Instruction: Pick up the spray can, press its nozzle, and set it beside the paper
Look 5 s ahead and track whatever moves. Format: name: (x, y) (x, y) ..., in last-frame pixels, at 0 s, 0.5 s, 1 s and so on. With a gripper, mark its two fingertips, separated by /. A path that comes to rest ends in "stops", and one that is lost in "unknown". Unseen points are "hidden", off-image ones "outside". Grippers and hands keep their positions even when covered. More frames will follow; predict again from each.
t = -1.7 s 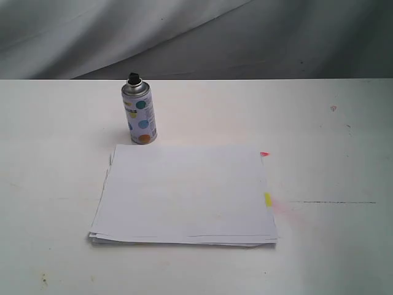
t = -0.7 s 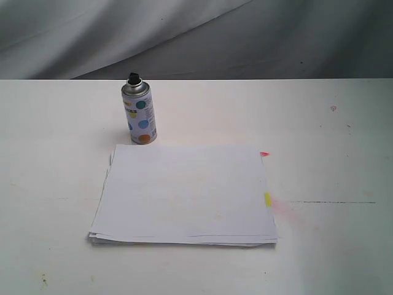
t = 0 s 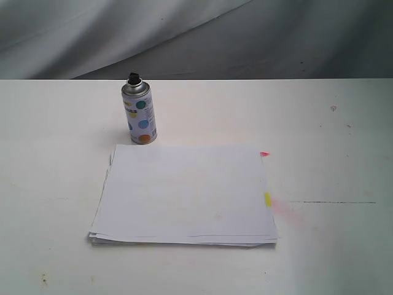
spray can with colored dots: (139, 111) (139, 111) (139, 111) (139, 111) (139, 111) (139, 111) (139, 111) (139, 111) (138, 111) (134, 82) (143, 85)
robot's left gripper: outside (76, 94)/(76, 94) (125, 114)/(125, 114) (133, 133)/(140, 135) (120, 125)/(152, 134) (107, 128)/(148, 133) (118, 111)/(159, 118) (129, 113)/(167, 119) (130, 110)/(163, 115) (130, 102)/(157, 112) (141, 62)/(170, 83)

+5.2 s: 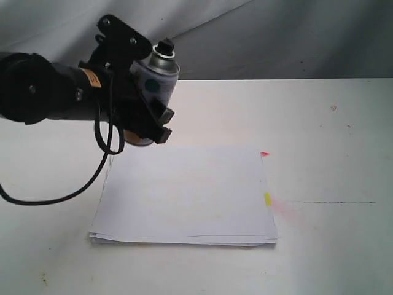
spray can with colored dots: (150, 96) (145, 115) (142, 116) (139, 119) (136, 123) (140, 129) (142, 134) (140, 139) (139, 142) stops
robot's left gripper: (143, 95)/(171, 116) (138, 113)/(165, 134) (137, 113)/(162, 138) (131, 106)/(154, 134) (121, 114)/(138, 144) (141, 108)/(150, 142) (123, 125)/(137, 155) (124, 124)/(136, 156) (130, 127)/(139, 159) stops

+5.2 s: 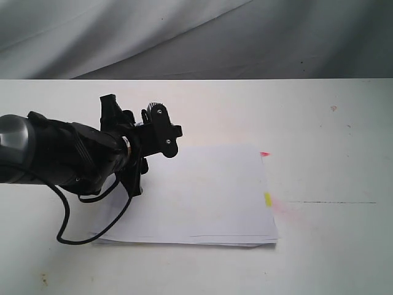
robot's left gripper: (130, 127)/(139, 159) (130, 127)/(140, 159) (130, 129)/(140, 160) (131, 131)/(141, 163) (130, 131)/(141, 163) (132, 134)/(144, 165) (132, 134)/(144, 166) (132, 134)/(144, 166) (128, 136)/(140, 167) stops
robot's right gripper: outside (286, 17)/(286, 17) (251, 86)/(251, 86) (208, 126)/(208, 126) (188, 131)/(188, 131) (185, 121)/(185, 121) (188, 138)/(188, 138) (186, 131)/(186, 131) (175, 133)/(175, 133) stops

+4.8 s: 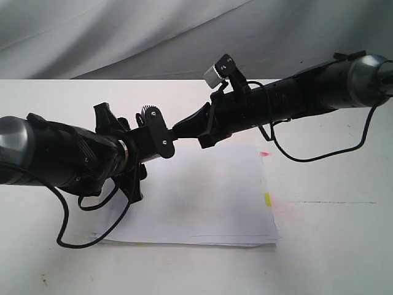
spray can with colored dots: (136, 146) (136, 145) (136, 144) (140, 137) (144, 130) (124, 91) (63, 103) (58, 134) (62, 148) (64, 157) (63, 161)
robot's left gripper: (127, 136)/(139, 167) (127, 135)/(139, 167) (126, 135)/(138, 166) (131, 137)/(142, 168) (131, 137)/(143, 168) (118, 81)/(146, 106) (63, 99)/(92, 105) (53, 133)/(84, 139) (59, 152)/(89, 157) (59, 156)/(89, 161) (59, 158)/(88, 162)
robot's right gripper: (174, 133)/(174, 133) (173, 132)/(173, 132) (172, 132)/(172, 132) (210, 130)/(210, 130) (219, 127)/(219, 127) (234, 78)/(234, 78) (245, 74)/(245, 74) stops

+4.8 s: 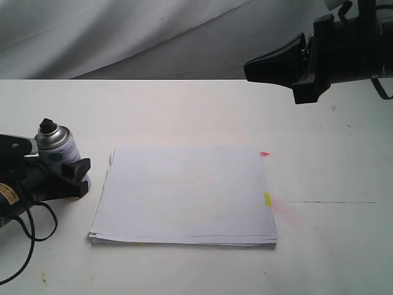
robot's left gripper: (59, 158)/(88, 162) (59, 158)/(88, 162) (55, 146)/(86, 149) (5, 82)/(43, 83) outside outside outside outside outside outside outside
robot's right gripper: (245, 73)/(245, 73) (245, 73)/(245, 73) (245, 73)/(245, 73) (245, 70)/(245, 70) (329, 3)/(329, 3) outside outside outside stops

